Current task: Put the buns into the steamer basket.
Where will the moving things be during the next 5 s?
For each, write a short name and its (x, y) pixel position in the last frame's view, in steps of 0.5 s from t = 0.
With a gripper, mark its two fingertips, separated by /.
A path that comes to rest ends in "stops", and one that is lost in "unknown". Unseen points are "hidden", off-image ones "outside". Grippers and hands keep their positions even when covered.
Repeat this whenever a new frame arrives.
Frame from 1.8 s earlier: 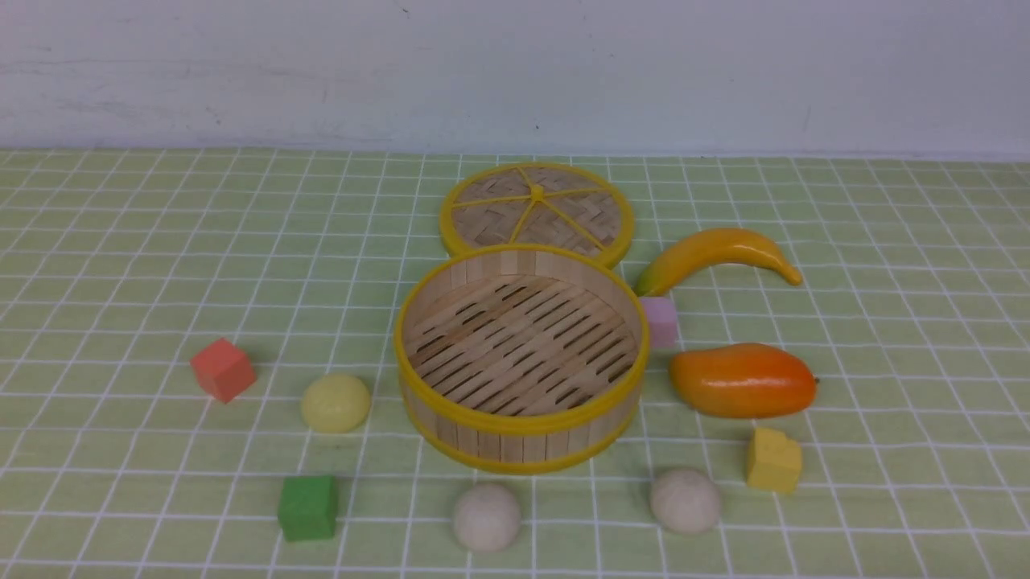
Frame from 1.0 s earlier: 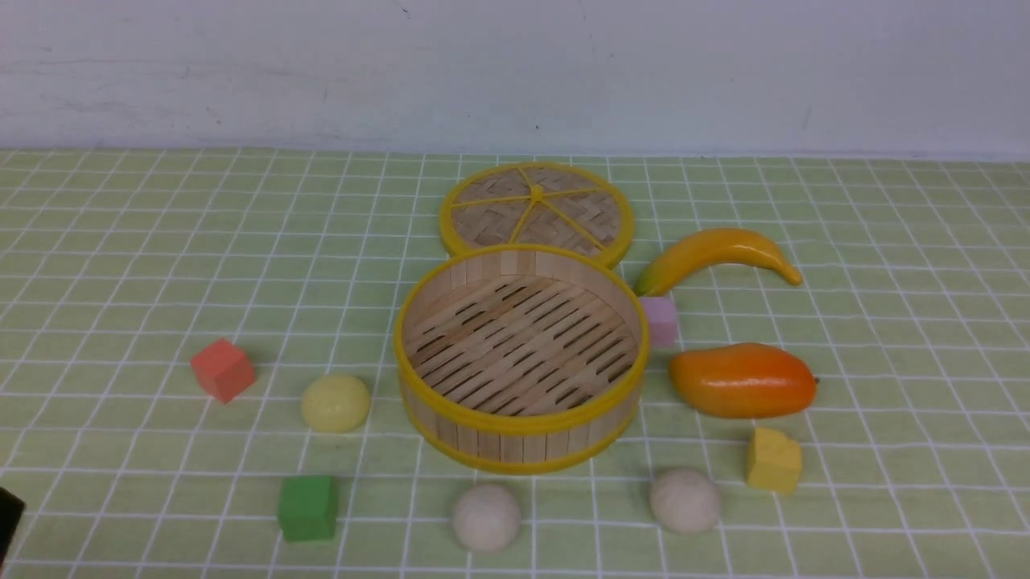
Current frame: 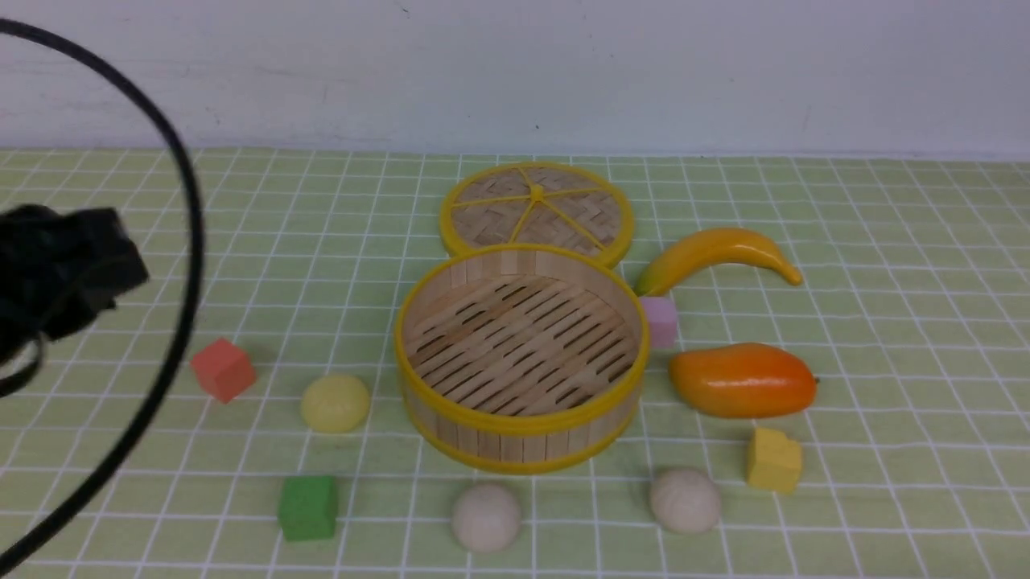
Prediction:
yellow bun: (335, 404) (335, 404) (335, 404) (336, 405) (336, 405) (394, 358) (444, 328) (445, 345) stops
robot's left gripper: (86, 242)/(123, 222) (287, 324)/(320, 313) (332, 377)/(362, 369) (341, 386)/(370, 377) (349, 391)/(357, 389) (372, 254)/(372, 254) (457, 310)/(462, 309) (384, 227)/(432, 219) (161, 197)/(195, 190) (84, 531)/(86, 531) (41, 537)/(41, 537)

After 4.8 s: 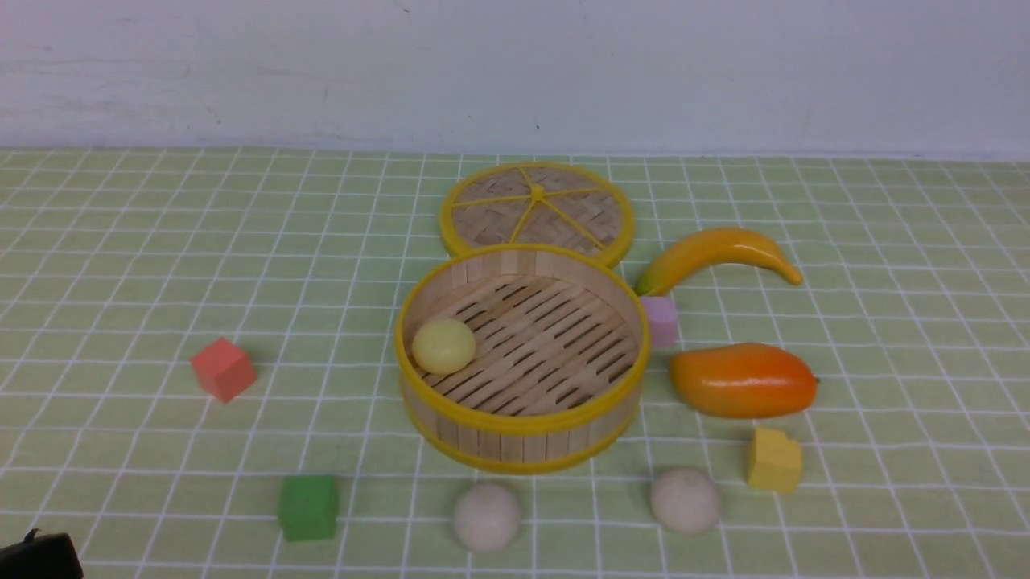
white bun: (486, 516) (486, 516) (486, 516) (486, 516) (486, 516) (486, 516) (483, 476) (479, 407) (526, 366) (541, 376) (548, 378)
robot's left gripper: (42, 539)/(42, 539) (42, 537)/(42, 537) outside outside outside outside stops
robot's right gripper: outside outside (850, 328)/(887, 323) (600, 466)/(631, 450) (486, 483)/(524, 464) (473, 502)/(511, 479) (484, 507)/(499, 498) (476, 412)/(479, 410) (535, 355)/(539, 353) (546, 359)/(583, 343) (654, 367)/(692, 346)

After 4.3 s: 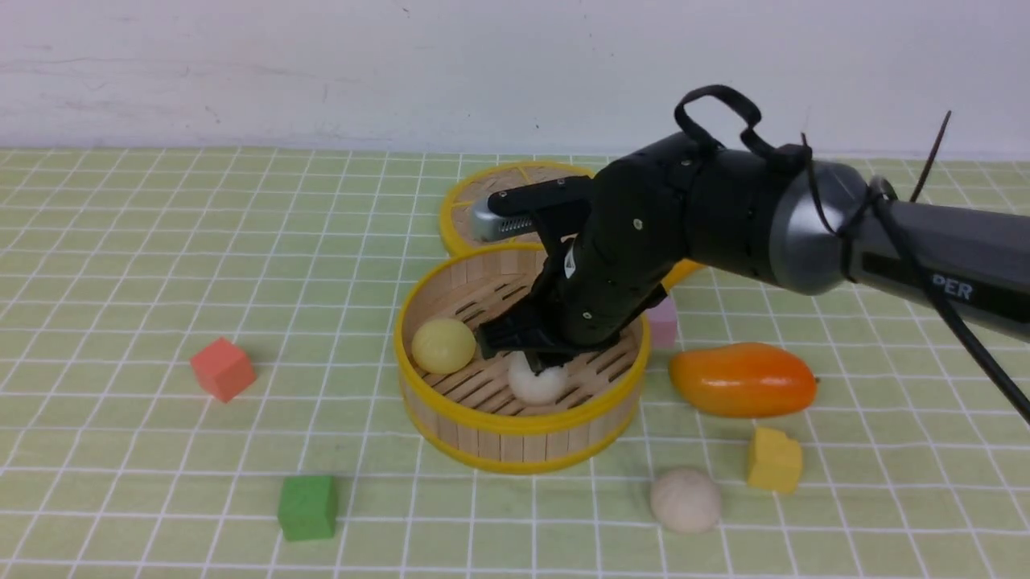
white bun: (538, 375) (545, 377) (553, 379) stops
white bun: (686, 500) (686, 500) (686, 500) (686, 500) (658, 416) (631, 331) (583, 306) (556, 308) stops
robot's right gripper: (527, 362)/(549, 355) (615, 328)/(658, 306) (676, 466)/(710, 443) (673, 483)/(709, 467) (664, 497)/(688, 488) (656, 392)/(660, 391) (565, 271)/(569, 270) (541, 297)/(576, 291) (734, 158)/(798, 146) outside outside

